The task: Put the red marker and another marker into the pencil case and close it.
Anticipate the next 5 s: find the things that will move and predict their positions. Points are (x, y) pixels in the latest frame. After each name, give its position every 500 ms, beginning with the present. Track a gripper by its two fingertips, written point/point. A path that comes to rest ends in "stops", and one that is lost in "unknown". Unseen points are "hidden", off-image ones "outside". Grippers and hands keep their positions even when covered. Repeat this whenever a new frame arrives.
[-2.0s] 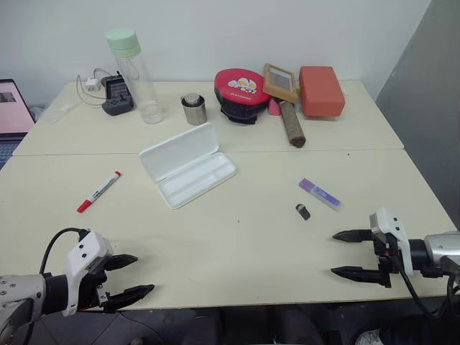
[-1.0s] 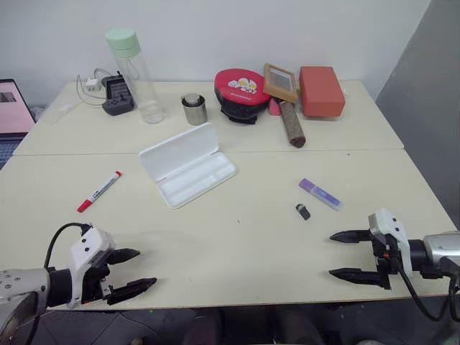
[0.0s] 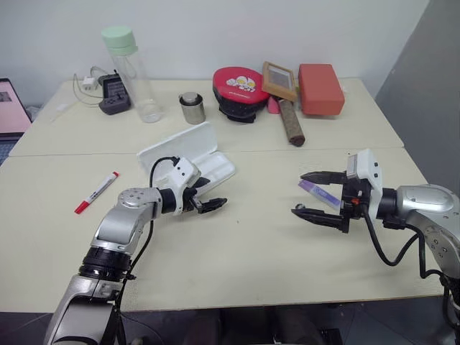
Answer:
white pencil case: (188, 166) (188, 166) (188, 167) (198, 179) (223, 211) (226, 214) stops
left gripper: (211, 180)/(227, 200) (207, 185)/(222, 201) (207, 188)/(213, 194) (211, 206)/(216, 209) (226, 241)/(229, 247) (228, 244)/(230, 249) (213, 210)/(221, 225) (199, 176)/(213, 200) (141, 168)/(164, 185) (84, 188)/(114, 194) (100, 192)/(119, 196)
right gripper: (300, 177)/(291, 210) (299, 177)/(290, 211) (298, 174)/(289, 209) (303, 173)/(295, 209) (307, 185)/(300, 223) (306, 188)/(300, 226) (301, 177)/(296, 217) (296, 167)/(292, 208) (287, 162)/(283, 202) (285, 163)/(280, 203) (290, 160)/(282, 200)

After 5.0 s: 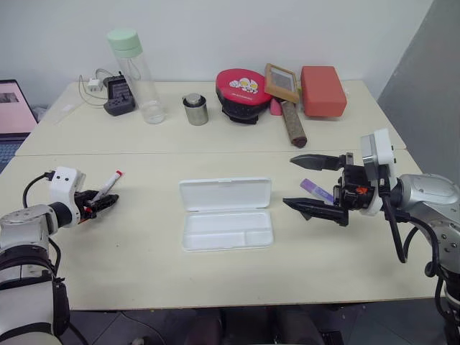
red and white marker: (103, 193) (112, 196) (118, 199) (170, 169) (205, 205) (226, 215) (235, 215) (235, 218) stops
left gripper: (100, 192)/(119, 196) (107, 200)/(116, 201) (113, 203)/(119, 204) (161, 173)/(167, 180) (197, 203)/(200, 212) (217, 210)/(218, 219) (227, 210)/(227, 219) (231, 210)/(232, 227) (240, 208)/(241, 242) (257, 188)/(264, 223) (269, 171)/(282, 205)
right gripper: (290, 160)/(282, 200) (286, 166)/(283, 209) (286, 169)/(284, 211) (292, 163)/(290, 206) (298, 165)/(292, 207) (301, 172)/(293, 213) (301, 175)/(293, 215) (303, 177)/(294, 216) (305, 178)/(295, 214) (320, 183)/(308, 206) (330, 192)/(322, 206)

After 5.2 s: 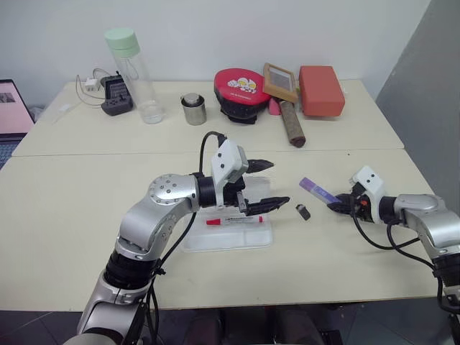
purple highlighter: (321, 194) (305, 202) (256, 223) (220, 234) (212, 238) stops
small black eraser: (303, 212) (303, 212) hidden hidden hidden hidden hidden hidden (300, 212) (289, 210) (279, 209)
left gripper: (275, 165)/(290, 198) (244, 174)/(256, 210) (189, 198)/(197, 236) (169, 206)/(177, 245) (169, 206)/(177, 245) (169, 205)/(178, 244) (177, 203)/(185, 242) (206, 198)/(213, 238) (232, 192)/(239, 232) (229, 197)/(235, 236) (225, 201)/(230, 241)
right gripper: (334, 196)/(327, 206) (320, 201)/(315, 213) (272, 217)/(270, 232) (236, 226)/(234, 241) (227, 229)/(226, 244) (226, 228)/(226, 246) (232, 216)/(232, 243) (275, 198)/(266, 227) (315, 198)/(299, 215) (296, 202)/(287, 214) (278, 206)/(276, 213)

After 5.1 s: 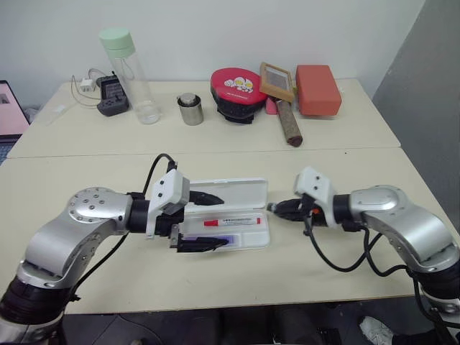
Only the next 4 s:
white pencil case: (224, 214) (224, 214) (224, 214) (224, 214) (223, 217) (222, 220) (221, 227) (220, 231) (218, 231)
small black eraser: (277, 208) (259, 233) (257, 237) (255, 241) (253, 241) (252, 241) (252, 241) hidden hidden
left gripper: (224, 202)/(229, 241) (212, 204)/(216, 242) (209, 202)/(215, 240) (207, 200)/(213, 237) (186, 189)/(198, 225) (168, 181)/(184, 215) (156, 174)/(174, 206) (163, 173)/(179, 207) (170, 175)/(184, 210)
right gripper: (274, 206)/(274, 213) (260, 222)/(259, 235) (264, 213)/(263, 237) (269, 204)/(267, 239) (260, 194)/(262, 218) (237, 188)/(239, 199) (224, 195)/(225, 198) (230, 219)/(230, 221) (235, 232)/(235, 235)

